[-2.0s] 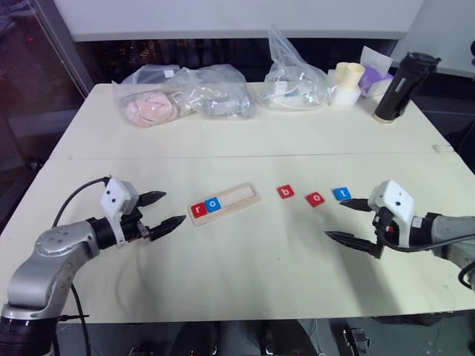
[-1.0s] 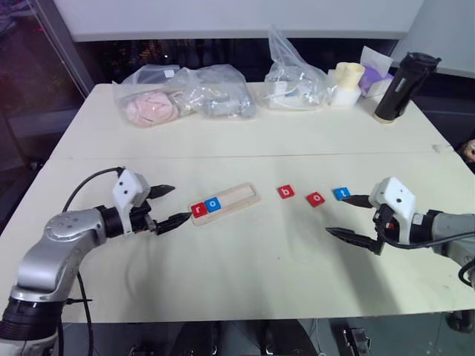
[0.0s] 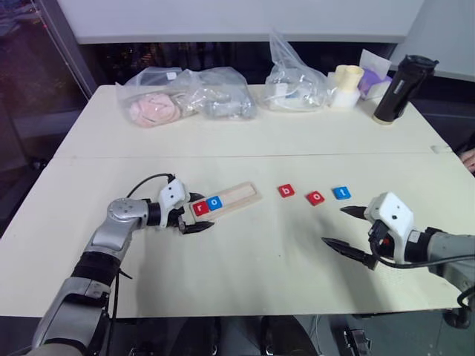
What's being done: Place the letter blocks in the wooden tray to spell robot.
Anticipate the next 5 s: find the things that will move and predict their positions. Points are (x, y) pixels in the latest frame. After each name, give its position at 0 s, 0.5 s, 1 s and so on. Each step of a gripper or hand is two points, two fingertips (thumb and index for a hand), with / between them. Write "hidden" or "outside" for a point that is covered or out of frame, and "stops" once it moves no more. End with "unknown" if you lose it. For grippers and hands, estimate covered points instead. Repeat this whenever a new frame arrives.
wooden tray: (225, 203) (226, 204) (231, 211) (239, 228) (246, 245) (245, 249) (244, 251) (242, 250) stops
red letter r block: (200, 208) (202, 209) (207, 215) (212, 230) (217, 245) (216, 248) (215, 248) (213, 248) stops
blue letter o block: (214, 203) (217, 203) (224, 210) (231, 227) (237, 243) (236, 246) (236, 248) (234, 247) stops
black smartphone: hidden hidden hidden hidden (468, 138) (462, 134) (453, 131) (449, 130) stops
left gripper: (206, 197)/(215, 222) (205, 198)/(215, 222) (209, 205)/(217, 228) (215, 219)/(220, 246) (222, 232)/(223, 263) (221, 235)/(222, 267) (220, 236)/(221, 268) (216, 231)/(217, 267) (206, 225)/(210, 260) (194, 210)/(203, 245) (200, 187)/(213, 219)
right gripper: (339, 209)/(321, 238) (339, 208)/(320, 237) (337, 206)/(320, 237) (337, 207)/(319, 237) (336, 208)/(319, 237) (334, 208)/(317, 238) (330, 209)/(314, 240) (325, 202)/(307, 230) (311, 186)/(291, 207) (287, 182)/(271, 190) (278, 185)/(266, 197)
hand on the left: outside outside outside outside outside outside (458, 115)/(452, 124) (451, 118)/(447, 123) (447, 118)/(444, 122) (448, 119)/(447, 125) (442, 121)/(441, 126)
hand on the right: (461, 156)/(463, 162) (461, 155)/(463, 162) (459, 155)/(462, 162) outside outside outside (454, 148)/(448, 141) (450, 147)/(445, 140) stops

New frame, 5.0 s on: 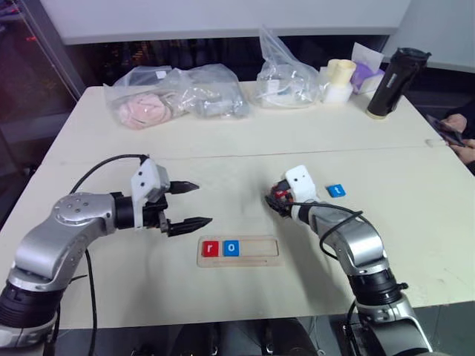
red letter b block: (281, 192) (309, 194) (319, 214) (329, 234) (334, 243) (335, 243) (335, 243) (333, 242) (314, 240) (272, 244) (259, 246)
black smartphone: (445, 130) (449, 132) (447, 132) (445, 133) (449, 137) stops
left gripper: (200, 187)/(213, 219) (205, 188)/(218, 220) (205, 192)/(214, 227) (204, 196)/(209, 234) (204, 199)/(207, 237) (206, 198)/(208, 236) (206, 196)/(209, 235) (206, 196)/(210, 235) (204, 195)/(208, 233) (205, 197)/(209, 237) (205, 201)/(209, 240)
right gripper: (278, 185)/(266, 197) (307, 184)/(299, 194) (319, 204)/(307, 214) (330, 224)/(315, 234) (344, 236)/(324, 250) (343, 228)/(337, 255) (337, 225)/(339, 260) (330, 228)/(330, 258) (314, 232)/(314, 249) (270, 236)/(271, 254) (258, 237)/(258, 256)
hand on the left: (442, 121)/(441, 126) (445, 122)/(445, 128) (444, 123)/(444, 128) (442, 124)/(442, 129) (441, 126)/(441, 129) (448, 133)/(440, 128) stops
hand on the right: (450, 146)/(447, 143) (454, 148)/(453, 146) (453, 148)/(451, 146) (452, 148)/(449, 146) (454, 150)/(453, 149) (455, 151)/(456, 152) stops

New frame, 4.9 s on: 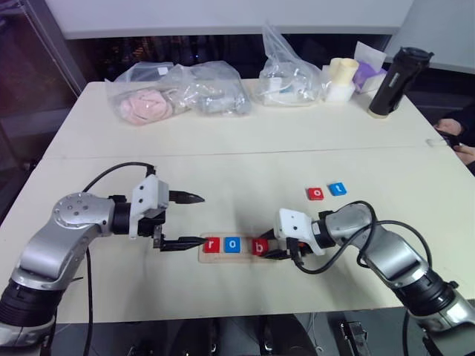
red letter b block: (260, 246) (254, 245) (253, 244) (253, 244) (252, 244) (250, 244) (246, 244) (241, 245) stops
red letter o block: (315, 194) (315, 194) (315, 194) (315, 194) (315, 194) (315, 194) (315, 194) (315, 194) (315, 194) (314, 193) (325, 204)
right gripper: (259, 237)/(260, 256) (253, 237)/(253, 254) (250, 228)/(252, 261) (258, 220)/(256, 254) (266, 212)/(261, 246) (274, 202)/(265, 234) (288, 186)/(274, 213) (302, 170)/(282, 192) (307, 169)/(291, 184) (308, 180)/(293, 190) (318, 193)/(308, 203)

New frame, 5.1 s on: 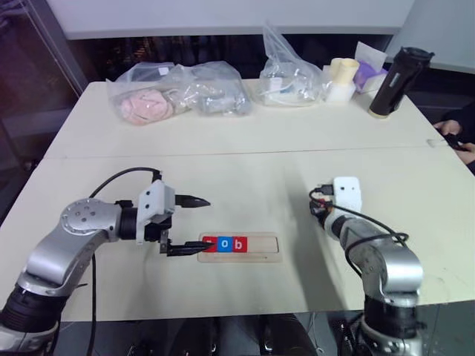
red letter o block: (327, 206) (333, 244) (333, 246) (333, 246) (335, 247) (329, 243) (299, 231) (264, 246) (260, 245) stops
right gripper: (321, 196)/(312, 206) (330, 234)/(323, 248) (328, 236)/(312, 245) (355, 222)/(352, 257) (337, 231)/(336, 263) (330, 230)/(327, 255) (302, 223)/(300, 241) (266, 237)/(266, 256) (262, 235)/(261, 254) (260, 233)/(260, 255) (270, 215)/(267, 243)

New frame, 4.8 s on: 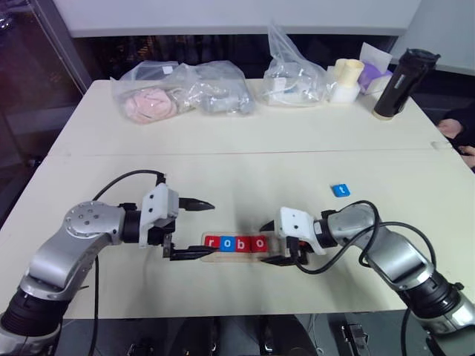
blue letter t block: (341, 191) (341, 191) (339, 190) (337, 189) (335, 200) (333, 218) (331, 237) (332, 240) (331, 240) (329, 240) (305, 242)
right gripper: (259, 230)/(260, 260) (286, 192)/(279, 217) (309, 187)/(300, 205) (333, 181)/(321, 192) (336, 190)/(321, 199) (333, 207)/(316, 218) (331, 224)/(311, 236) (329, 226)/(319, 258) (330, 229)/(331, 263) (328, 231)/(327, 254) (302, 233)/(302, 252)

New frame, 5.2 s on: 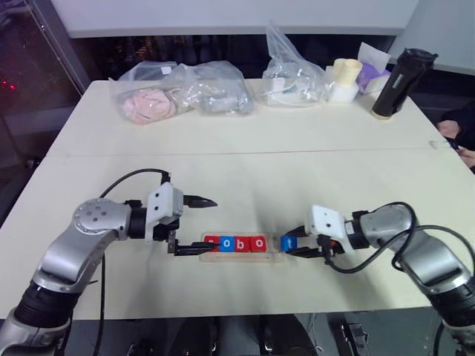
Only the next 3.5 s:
blue letter t block: (289, 243) (276, 243) (275, 243) (270, 244) stops
black smartphone: (454, 145) (453, 145) (453, 144) (448, 139) (448, 138) (445, 133) (444, 134) (452, 136)
left gripper: (218, 205)/(221, 245) (219, 206)/(223, 247) (218, 205)/(223, 246) (219, 205)/(224, 245) (219, 204)/(224, 245) (219, 205)/(225, 245) (219, 205)/(225, 246) (197, 202)/(209, 237)
right gripper: (285, 234)/(286, 253) (273, 234)/(273, 251) (272, 234)/(272, 252) (266, 235)/(267, 253) (265, 235)/(266, 253) (263, 235)/(263, 254) (258, 217)/(260, 254) (306, 217)/(293, 249)

